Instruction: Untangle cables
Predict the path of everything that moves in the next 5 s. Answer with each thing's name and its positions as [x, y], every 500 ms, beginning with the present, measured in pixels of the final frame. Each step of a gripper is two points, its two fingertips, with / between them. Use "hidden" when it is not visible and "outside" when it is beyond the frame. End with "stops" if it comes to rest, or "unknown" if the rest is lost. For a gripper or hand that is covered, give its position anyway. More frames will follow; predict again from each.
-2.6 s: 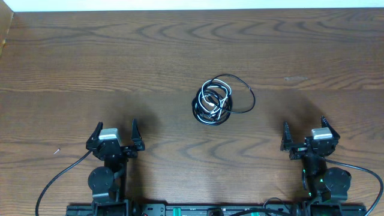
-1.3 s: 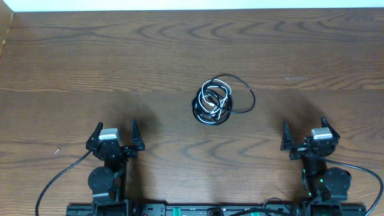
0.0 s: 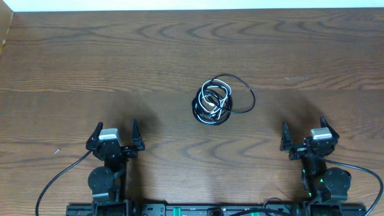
robot's left gripper: [103, 123]/[135, 121] [103, 124]/[135, 121] [103, 121]/[135, 119] [99, 111]/[132, 110] [95, 94]/[129, 94] [107, 78]/[138, 79] [125, 77]/[153, 78] [152, 73]/[178, 73] [189, 84]/[206, 81] [199, 90]/[207, 89] [201, 93]/[208, 92]
robot's right gripper: [284, 122]/[318, 118] [282, 123]/[316, 117] [281, 123]/[314, 117] [281, 120]/[315, 112] [278, 93]/[311, 82] [264, 65]/[289, 55] [237, 77]/[258, 69] [240, 73]/[262, 69] [262, 68]/[282, 72] [263, 71]/[283, 74] [263, 71]/[284, 75]

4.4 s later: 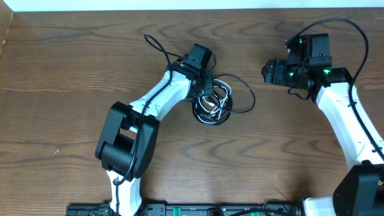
robot's left gripper: [198, 91]/[209, 89] [201, 92]/[207, 91] [201, 93]/[208, 92] [203, 94]/[204, 93] [210, 81]/[211, 81] [210, 64]/[211, 64] [206, 62]/[208, 62] [219, 92]/[231, 92] [220, 103]/[231, 103] [223, 101]/[224, 101] [226, 80]/[227, 80]
robot's right gripper: [263, 71]/[283, 74] [263, 71]/[284, 75] [263, 71]/[284, 75] [263, 71]/[284, 75] [261, 71]/[284, 75] [249, 71]/[270, 73] [250, 73]/[271, 75] [264, 72]/[286, 77] [264, 72]/[286, 77] [264, 72]/[286, 77] [259, 73]/[281, 77]

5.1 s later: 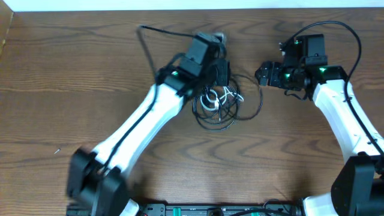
white cable: [221, 94] [223, 86] [217, 77] [206, 66] [201, 60] [201, 57] [202, 54] [178, 61] [140, 75] [164, 65] [195, 73]
black cable: [223, 102] [222, 89] [216, 87] [207, 93] [205, 95] [206, 96] stops
robot's left gripper: [228, 67]/[229, 67] [230, 47]/[231, 47] [214, 6]/[216, 6] outside outside outside outside outside outside outside [204, 26]/[205, 27]
robot's right gripper: [255, 74]/[277, 78] [244, 76]/[264, 79] [242, 74]/[263, 76] [236, 72]/[255, 73] [231, 74]/[251, 74] [218, 75]/[237, 72] [206, 81]/[220, 79] [214, 86]/[220, 88] [219, 88]/[227, 90] [217, 79]/[231, 80] [220, 61]/[235, 50]

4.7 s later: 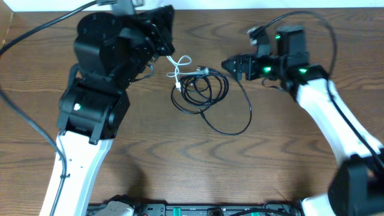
white cable: [180, 66] [205, 78] [201, 80] [205, 84] [203, 82] [205, 83] [208, 77] [235, 62] [280, 55] [328, 55] [360, 48]
robot's left gripper: [173, 9]/[175, 9] [208, 33]/[209, 34] [210, 44]/[210, 44] [211, 46]/[211, 47] [211, 46]/[212, 46] [211, 46]/[212, 46] [207, 40]/[210, 42] [175, 38]/[197, 37] [165, 36]/[189, 33] stops
robot's right gripper: [222, 64]/[239, 60] [217, 63]/[228, 47] [207, 68]/[213, 47] [193, 66]/[196, 47] [195, 56]/[197, 42] [190, 50]/[192, 37] [193, 42]/[193, 42] [226, 31]/[226, 31] outside outside outside

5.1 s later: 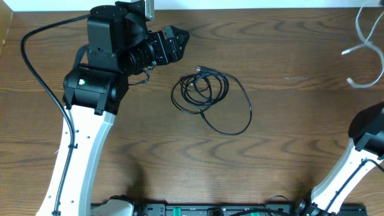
white cable: [366, 47] [380, 42] [359, 54] [358, 52] [356, 49] [356, 49] [359, 44] [362, 40] stops
robot's left gripper: [164, 37]/[188, 34] [164, 37]/[188, 34] [166, 39]/[189, 35] [166, 39]/[189, 35] [166, 39]/[189, 35] [166, 40]/[189, 36] [166, 41]/[189, 38] [166, 44]/[189, 40] [166, 45]/[189, 41] [157, 62]/[181, 59] [168, 69]/[190, 67]
robot's right gripper: outside outside [368, 32]/outside [353, 39]/[380, 49] [360, 46]/[379, 56] [347, 67]/[349, 68] [354, 61]/[354, 61] [359, 54]/[361, 55] [358, 43]/[362, 46] [301, 45]/[315, 50] [248, 64]/[265, 64]

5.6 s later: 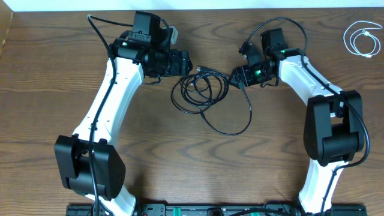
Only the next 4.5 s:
black cable: [208, 97] [208, 97] [209, 96] [215, 87] [237, 67] [245, 75] [248, 74] [249, 72] stops
robot's left gripper: [170, 67]/[191, 66] [170, 68]/[191, 66] [170, 68]/[191, 66] [170, 68]/[191, 66] [170, 67]/[191, 66] [172, 67]/[193, 66] [192, 63]/[213, 64] [212, 70]/[230, 70] [222, 71]/[237, 70] [222, 74]/[235, 73]
robot's right gripper: [229, 82]/[244, 78] [228, 87]/[240, 83] [233, 87]/[233, 87] [239, 69]/[239, 69] [257, 2]/[257, 2] outside outside outside outside outside

